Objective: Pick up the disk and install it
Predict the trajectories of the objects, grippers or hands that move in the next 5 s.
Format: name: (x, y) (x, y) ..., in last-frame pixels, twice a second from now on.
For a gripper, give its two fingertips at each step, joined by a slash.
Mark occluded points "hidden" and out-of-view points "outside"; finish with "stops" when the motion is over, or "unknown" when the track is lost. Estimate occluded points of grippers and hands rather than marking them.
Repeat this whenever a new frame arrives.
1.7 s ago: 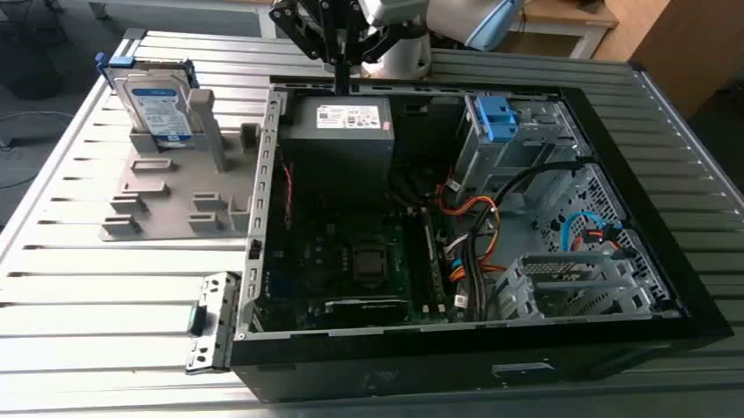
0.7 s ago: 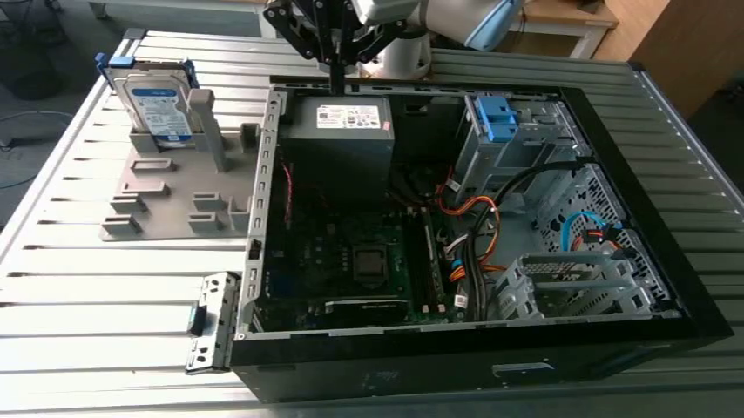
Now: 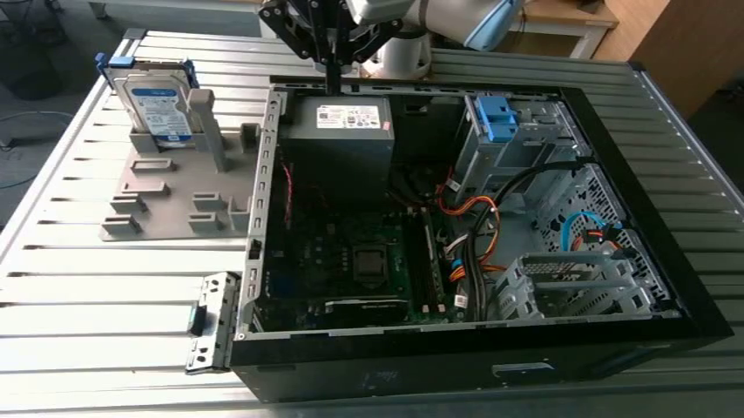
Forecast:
gripper: (336, 89)/(335, 89) (333, 89)/(333, 89) (330, 89)/(329, 89) (326, 89)/(325, 89) (322, 89)/(321, 89) (319, 89)/(318, 89) (316, 89)/(316, 88) (313, 88)/(312, 88) (310, 88)/(309, 88) (306, 88)/(305, 88) (303, 88)/(302, 88)

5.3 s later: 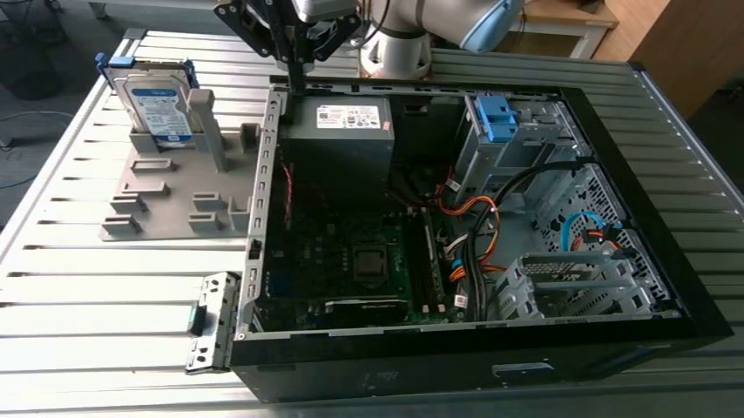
gripper: (301, 88)/(300, 88) (296, 88)/(296, 88) (292, 87)/(291, 87) (288, 87)/(287, 87) (283, 87)/(282, 87) (278, 87)/(278, 87) (274, 87)/(273, 87) (269, 87)/(269, 87) (265, 86)/(264, 86) (260, 86)/(260, 86) (256, 86)/(255, 86)

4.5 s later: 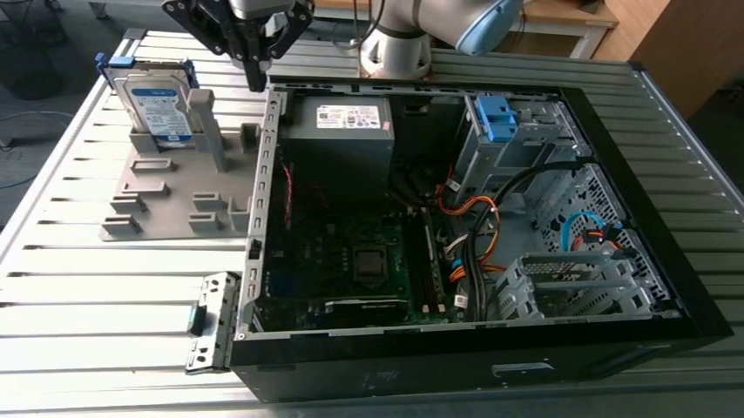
gripper: (260, 86)/(260, 86) (256, 86)/(255, 86) (251, 86)/(251, 86) (246, 86)/(246, 86) (241, 85)/(240, 85) (236, 85)/(236, 85) (232, 85)/(232, 85) (228, 85)/(227, 85) (224, 85)/(223, 85) (220, 85)/(219, 84) (215, 84)/(215, 84)

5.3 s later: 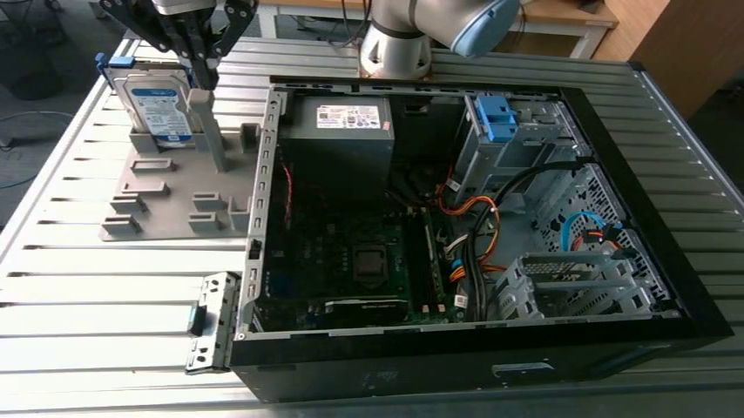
gripper: (212, 84)/(212, 84) (208, 84)/(208, 84) (204, 84)/(203, 84) (199, 84)/(199, 84) (195, 83)/(194, 83) (191, 83)/(190, 83) (187, 83)/(186, 83) (183, 83)/(182, 83) (177, 83)/(176, 83) (170, 83)/(169, 83) (164, 83)/(163, 83)

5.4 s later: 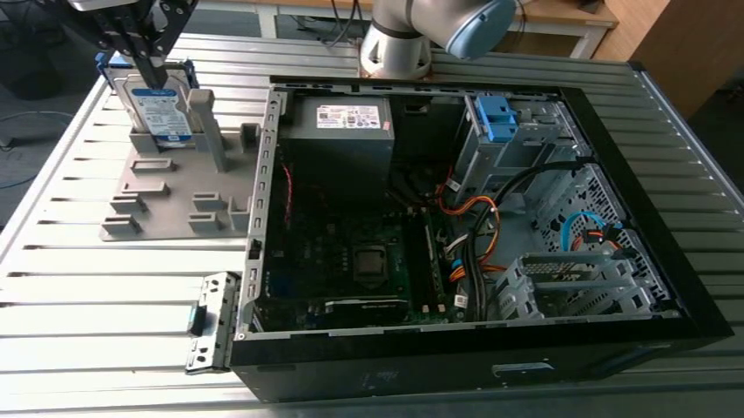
gripper: (161, 83)/(160, 83) (158, 83)/(157, 83) (156, 83)/(156, 82) (154, 82)/(153, 82) (152, 82)/(151, 82) (149, 82)/(149, 82) (147, 82)/(147, 82) (145, 82)/(144, 82) (142, 82)/(142, 82) stops

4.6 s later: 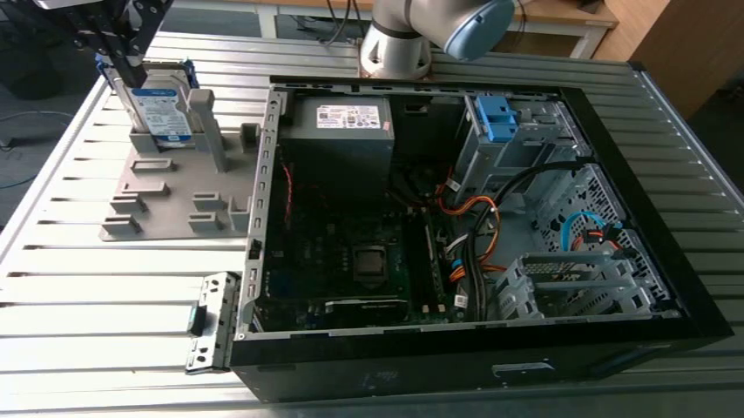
gripper: (139, 82)/(139, 82) (137, 82)/(136, 82) (135, 82)/(134, 82) (132, 82)/(131, 82) (129, 82)/(128, 82) (127, 82)/(126, 82) (125, 82)/(124, 82) (123, 82)/(123, 82) stops

